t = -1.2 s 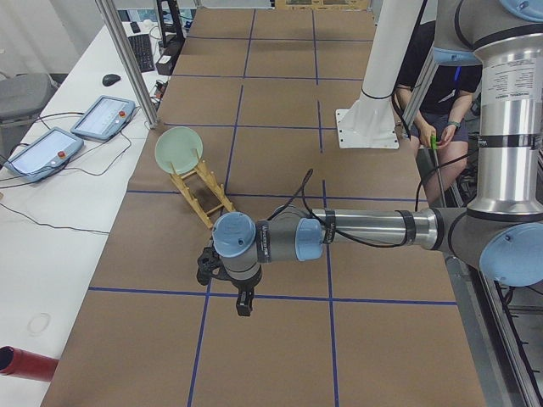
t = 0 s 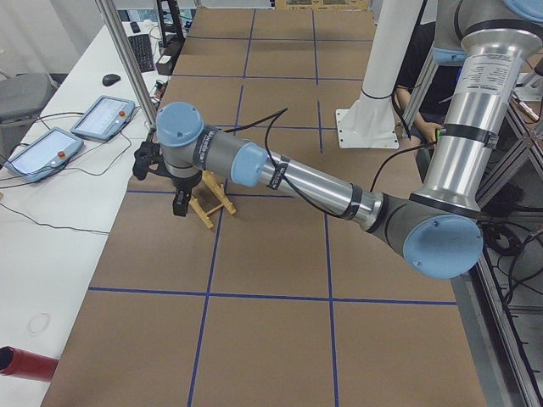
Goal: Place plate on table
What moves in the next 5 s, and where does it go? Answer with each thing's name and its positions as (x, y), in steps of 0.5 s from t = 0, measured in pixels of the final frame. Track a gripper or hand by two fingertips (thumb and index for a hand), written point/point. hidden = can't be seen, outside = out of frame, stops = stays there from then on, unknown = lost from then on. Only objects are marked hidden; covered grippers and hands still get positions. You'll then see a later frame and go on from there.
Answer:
pale green plate: (178, 150) (178, 150) (178, 150) (178, 150) (178, 150) (178, 145) (178, 130) (178, 115) (190, 111) (226, 123) (250, 137)
black robot gripper: (179, 216)/(181, 212) (182, 188)/(183, 184) (184, 160)/(186, 157) (184, 150)/(186, 147) (184, 144)/(185, 140) (183, 134)/(185, 130) (182, 117)/(183, 114) (181, 100)/(182, 97) (193, 93)/(194, 91) (227, 105)/(228, 102) (252, 120)/(253, 118)
human hand on the left: (439, 131)/(433, 142) (437, 136)/(432, 145) (436, 140)/(430, 148) stops

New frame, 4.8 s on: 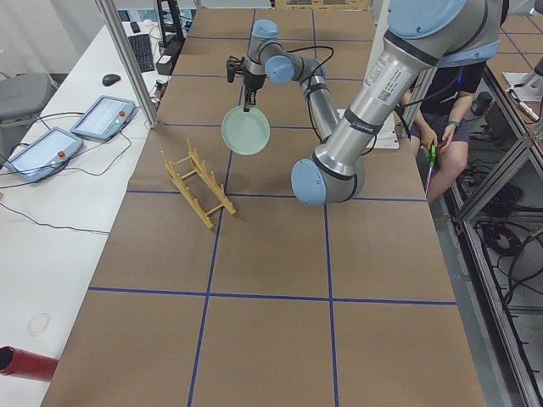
pale green plate: (246, 130) (256, 147) (265, 163) (266, 169) (268, 175) stops
black robot gripper: (246, 111)/(247, 109) (259, 131)/(261, 129) (271, 149)/(272, 147) (262, 141)/(264, 138) (254, 133)/(255, 130) (226, 151)/(224, 147) (196, 172)/(191, 167) (213, 236)/(210, 231) (236, 291)/(237, 287) (240, 303)/(241, 298) (245, 314)/(246, 310)

